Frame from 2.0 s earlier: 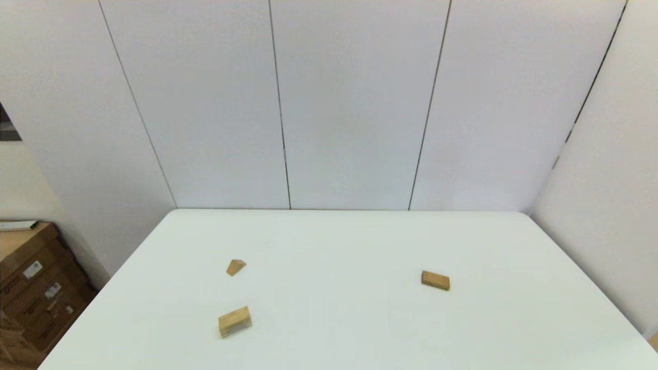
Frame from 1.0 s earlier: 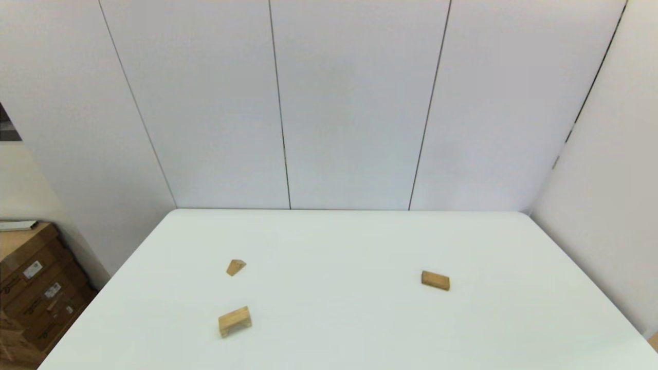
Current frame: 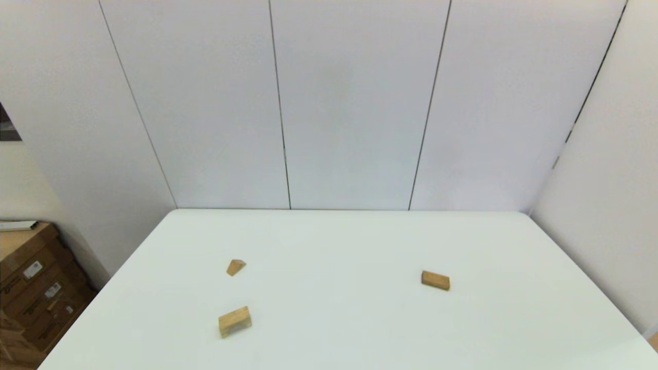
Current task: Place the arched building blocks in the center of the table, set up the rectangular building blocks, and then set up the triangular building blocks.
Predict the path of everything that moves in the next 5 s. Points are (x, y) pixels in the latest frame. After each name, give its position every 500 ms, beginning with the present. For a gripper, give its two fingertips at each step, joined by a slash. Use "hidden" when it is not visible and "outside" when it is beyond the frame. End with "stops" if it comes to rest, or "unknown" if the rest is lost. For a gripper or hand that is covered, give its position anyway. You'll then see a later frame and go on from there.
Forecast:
robot's left gripper: outside outside/(70, 290) (104, 232)/(146, 263) (138, 263)/(158, 302) (168, 289)/(171, 333) (204, 303)/(221, 341) (216, 302)/(229, 340) (223, 303)/(232, 341) (227, 301)/(236, 338) (232, 300)/(241, 335) (231, 305)/(239, 336)

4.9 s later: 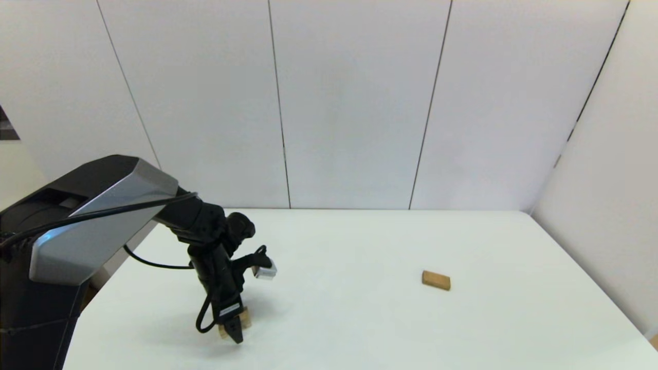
arched wooden block: (234, 322) (234, 319) (234, 309) (271, 283) (326, 292) (333, 304) (341, 317) (346, 326) stops
robot's left gripper: (231, 302)/(240, 338) (233, 313)/(237, 327) (235, 307)/(237, 317) (269, 279)/(271, 289) (324, 286)/(325, 298) (346, 306)/(346, 318) (344, 315)/(345, 327) (346, 320)/(346, 332) (345, 324)/(346, 336) (346, 323)/(347, 336) (350, 320)/(350, 332)

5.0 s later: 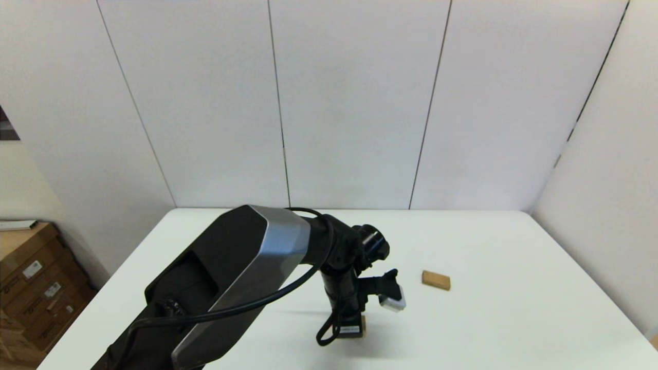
robot's left gripper: (350, 320)/(350, 332) (349, 320)/(350, 333) (349, 313)/(351, 342) (352, 292)/(356, 333) (316, 221)/(327, 267) (129, 151)/(170, 202) outside outside outside outside outside

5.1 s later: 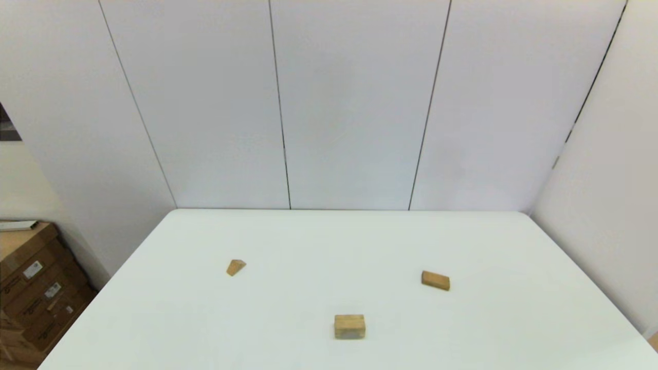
robot's right gripper: outside outside outside (627, 287)/outside (532, 229)/(585, 221) (500, 260)/(538, 244) (483, 281)/(510, 261) (480, 301)/(490, 270) (454, 294)/(460, 263) (443, 301)/(446, 269) (438, 294)/(442, 263)

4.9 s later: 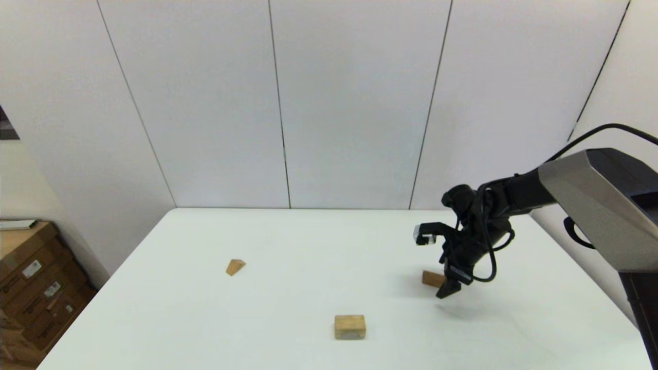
rectangular wooden block: (436, 281) (436, 281) (436, 281) (436, 281) (436, 280) (436, 279) (436, 279) (439, 272) (438, 261) (409, 272) (375, 295)
robot's right gripper: (440, 296)/(443, 265) (438, 292)/(441, 261) (438, 295)/(441, 264) (439, 295)/(441, 264) (439, 297)/(440, 267) (438, 295)/(439, 267) (438, 286)/(439, 277) (440, 281)/(441, 274) (445, 262)/(445, 255) (411, 277)/(409, 266) (378, 306)/(376, 295)

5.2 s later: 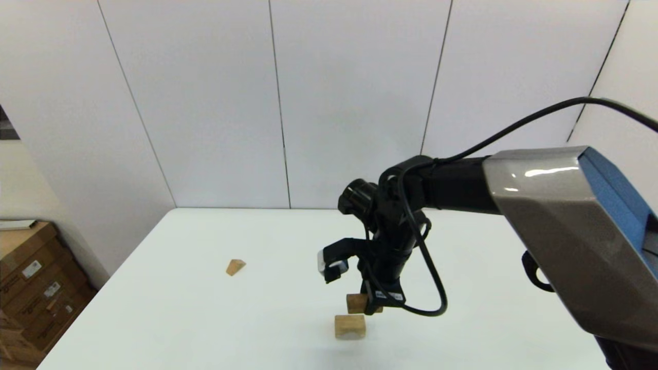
rectangular wooden block: (364, 303) (345, 319) (343, 322) (349, 319) stops
robot's right gripper: (368, 312)/(365, 301) (349, 327)/(348, 316) (347, 329)/(346, 319) (353, 325)/(353, 314) (355, 323)/(354, 313) (355, 325)/(354, 314) (354, 326)/(354, 315) (354, 326)/(353, 315) (354, 326)/(353, 316) (354, 326)/(353, 316) (354, 335)/(353, 308)

